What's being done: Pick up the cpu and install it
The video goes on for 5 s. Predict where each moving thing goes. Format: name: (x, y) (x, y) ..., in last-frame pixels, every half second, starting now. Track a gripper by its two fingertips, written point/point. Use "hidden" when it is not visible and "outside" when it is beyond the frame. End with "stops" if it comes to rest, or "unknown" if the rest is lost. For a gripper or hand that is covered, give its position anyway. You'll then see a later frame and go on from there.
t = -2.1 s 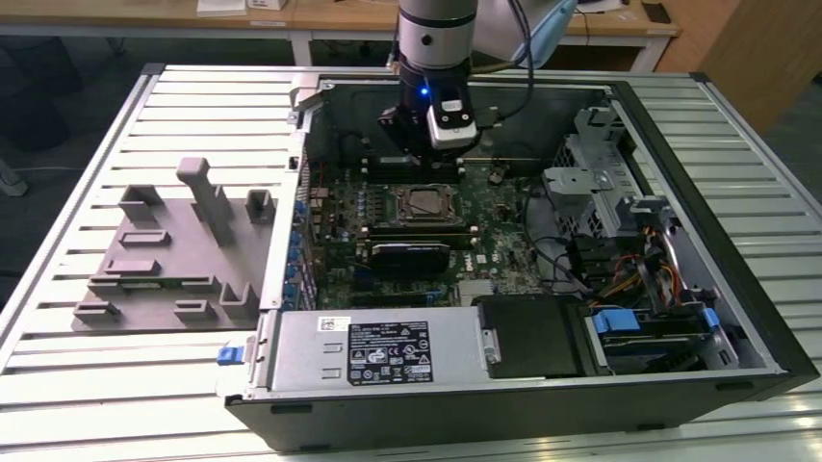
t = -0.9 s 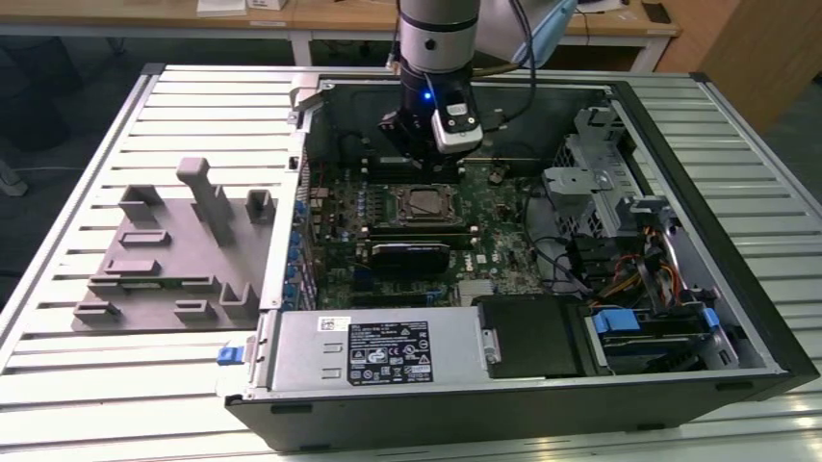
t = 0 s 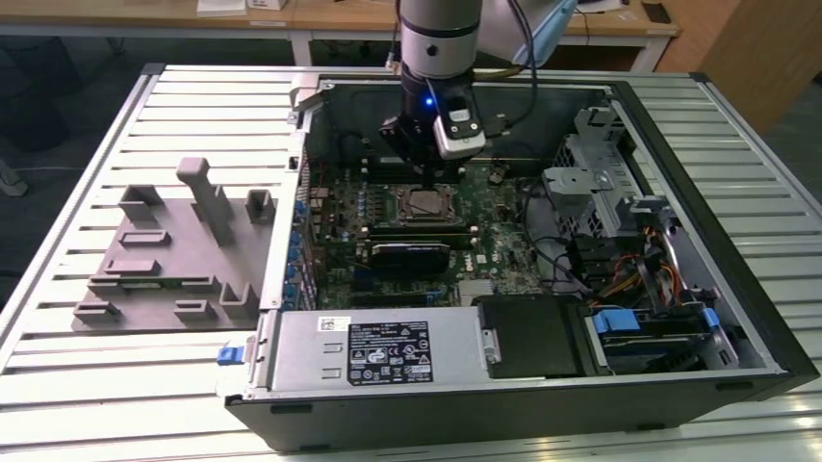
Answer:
gripper: (429, 185)/(429, 185) (430, 188)/(429, 188) (430, 192)/(430, 192) (431, 195)/(430, 195) (431, 199)/(431, 199) (432, 203)/(431, 203) (432, 207)/(432, 207) (432, 210)/(432, 210) (432, 211)/(431, 211) (428, 213)/(427, 213) (423, 215)/(422, 215)

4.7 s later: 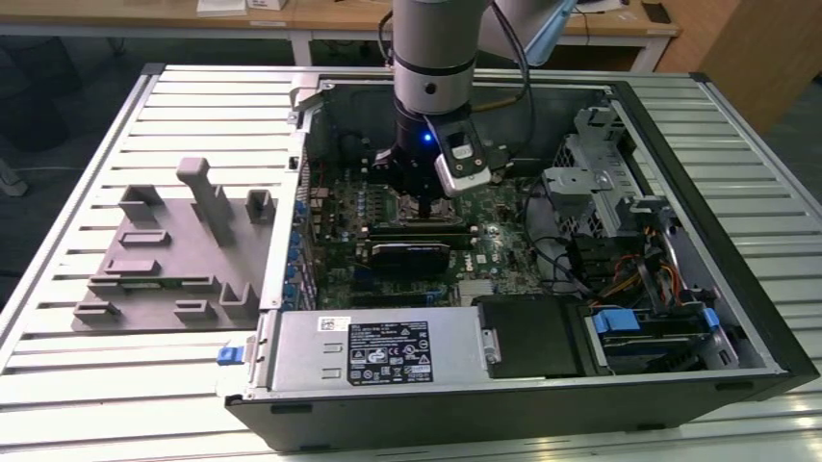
gripper: (425, 213)/(425, 213) (421, 216)/(421, 216) (420, 216)/(420, 216) (418, 217)/(418, 217) (414, 219)/(413, 219) (413, 219)/(413, 219) (413, 220)/(412, 220) (411, 218)/(410, 218) stops

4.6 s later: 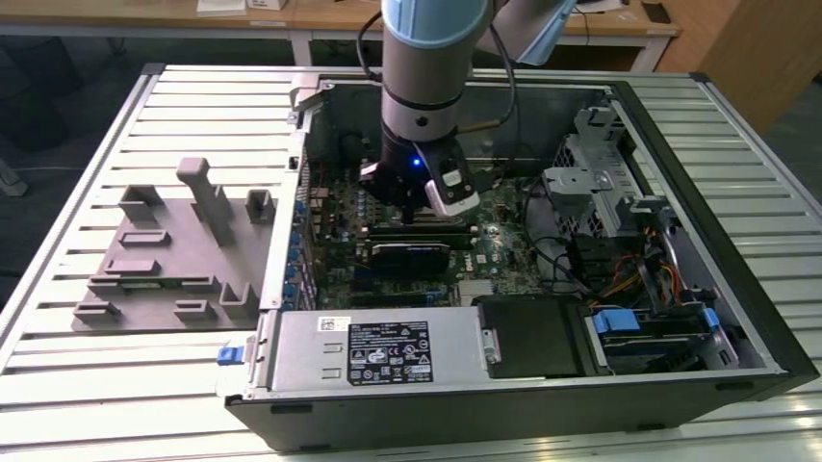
gripper: (408, 219)/(407, 219) (405, 220)/(405, 220) (402, 221)/(401, 221) (398, 220)/(398, 220) (397, 221)/(397, 221) (397, 218)/(397, 218) (397, 217)/(397, 217) (397, 210)/(397, 210) (398, 201)/(397, 201) (398, 196)/(397, 196) (398, 194)/(398, 194)

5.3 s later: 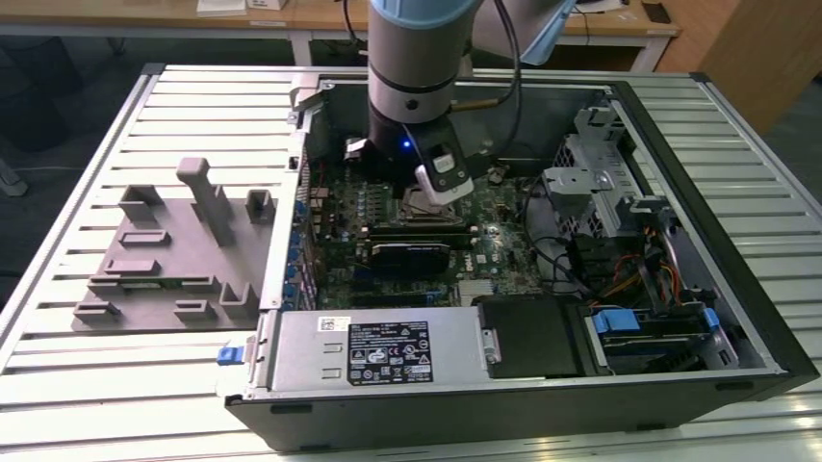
gripper: (398, 193)/(398, 193) (402, 195)/(402, 195) (409, 198)/(409, 198) (416, 199)/(415, 199) (417, 203)/(417, 203) (417, 207)/(416, 207) (414, 209)/(414, 209) (415, 211)/(415, 211) (416, 215)/(415, 215) (412, 218)/(411, 218) (407, 217)/(407, 217)

